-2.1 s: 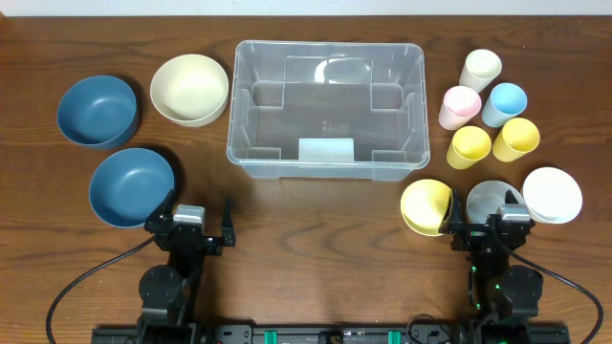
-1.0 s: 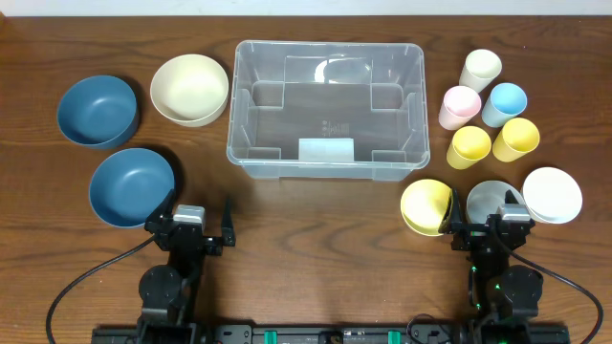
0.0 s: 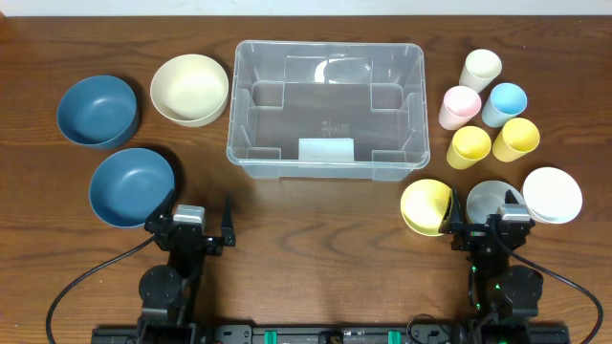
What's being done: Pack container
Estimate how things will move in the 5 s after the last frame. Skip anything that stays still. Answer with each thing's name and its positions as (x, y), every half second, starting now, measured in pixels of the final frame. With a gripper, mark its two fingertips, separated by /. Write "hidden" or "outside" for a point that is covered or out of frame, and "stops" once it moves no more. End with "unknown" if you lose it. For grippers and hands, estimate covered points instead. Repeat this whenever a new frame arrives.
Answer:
small yellow bowl: (430, 207) (430, 207) (430, 207) (430, 207) (430, 207) (430, 207) (430, 207) (430, 207) (426, 207) (416, 207) (413, 207)
robot's right gripper: (454, 189)/(507, 192) (454, 189)/(507, 192) (454, 189)/(507, 192) (458, 187)/(511, 191) (470, 172)/(524, 179) (463, 161)/(518, 169) (517, 197)/(561, 239) (512, 205)/(541, 242) (497, 220)/(517, 244) (497, 239)/(499, 241) (498, 239)/(498, 239)

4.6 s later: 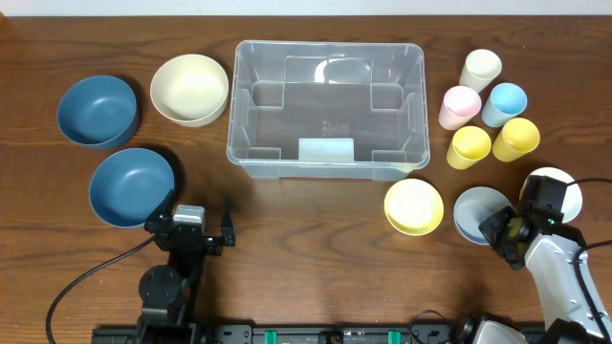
small grey bowl: (483, 216) (485, 216) (447, 170) (403, 116) (376, 92) (372, 98) stops
robot's right gripper: (498, 238)/(498, 238) (503, 239)/(503, 239) (510, 171)/(510, 171) (428, 93)/(428, 93) (402, 84)/(402, 84) (393, 88)/(393, 88) (386, 85)/(397, 80) (357, 84)/(387, 70) (442, 90)/(484, 95) (545, 142)/(580, 166) (546, 208)/(566, 235)

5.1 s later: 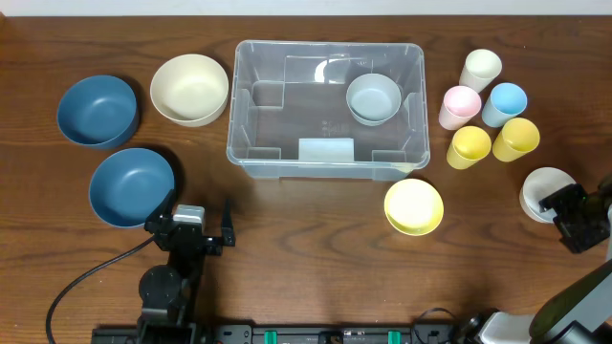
small white bowl: (549, 196) (549, 196) (540, 197) (527, 184) (473, 137) (408, 82) (388, 81) (380, 94) stops
clear plastic bin: (328, 110) (328, 110) (328, 110) (328, 110) (328, 110) (328, 110) (332, 110) (337, 110) stops
robot's right gripper: (545, 211)/(564, 238) (552, 206)/(563, 226) (548, 222)/(548, 222) (539, 213)/(539, 213) (494, 130)/(494, 130) (427, 74)/(427, 74) (393, 94)/(393, 94) (382, 83)/(405, 85) (359, 84)/(405, 83) (390, 127)/(449, 128) (413, 194)/(462, 209)

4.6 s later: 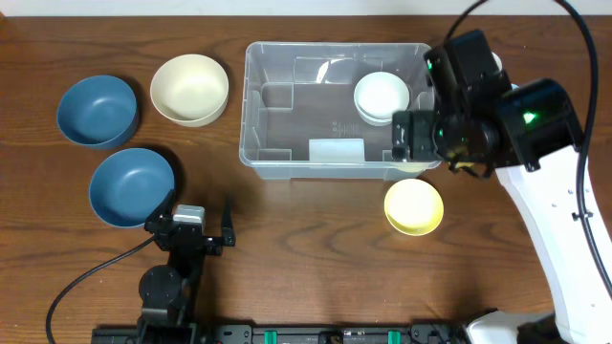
small yellow bowl: (413, 207) (414, 211) (415, 215) (411, 223) (394, 210) (390, 150) (389, 99) (383, 85) (381, 92) stops
robot's right gripper: (400, 141)/(460, 144) (415, 202)/(461, 219) (421, 223)/(445, 240) (431, 235)/(431, 235) (413, 212)/(413, 212) (416, 143)/(416, 143) (415, 81)/(415, 81) (398, 84)/(399, 84) (378, 87)/(410, 87) (346, 76)/(394, 66) (369, 77)/(397, 74)

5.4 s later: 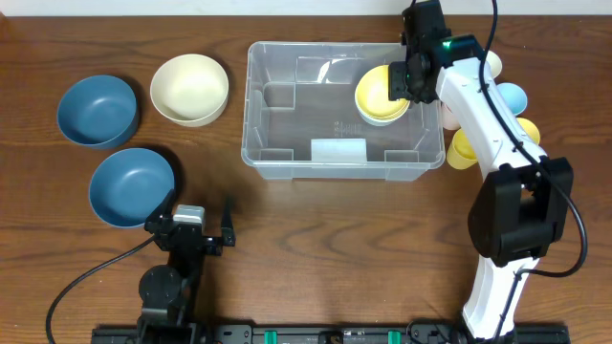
yellow cup: (516, 140) (516, 140) (516, 140) (516, 140) (516, 140) (516, 140) (516, 141) (515, 142) (512, 136) (499, 111) (486, 86)
robot's right gripper: (395, 87)/(421, 87) (389, 93)/(412, 93) (385, 88)/(407, 87) (386, 86)/(407, 85) (403, 77)/(438, 76) (519, 106)/(555, 123) (523, 146)/(546, 163) (521, 148)/(536, 159) (528, 154)/(528, 154) (527, 165)/(527, 165) (538, 96)/(538, 96)

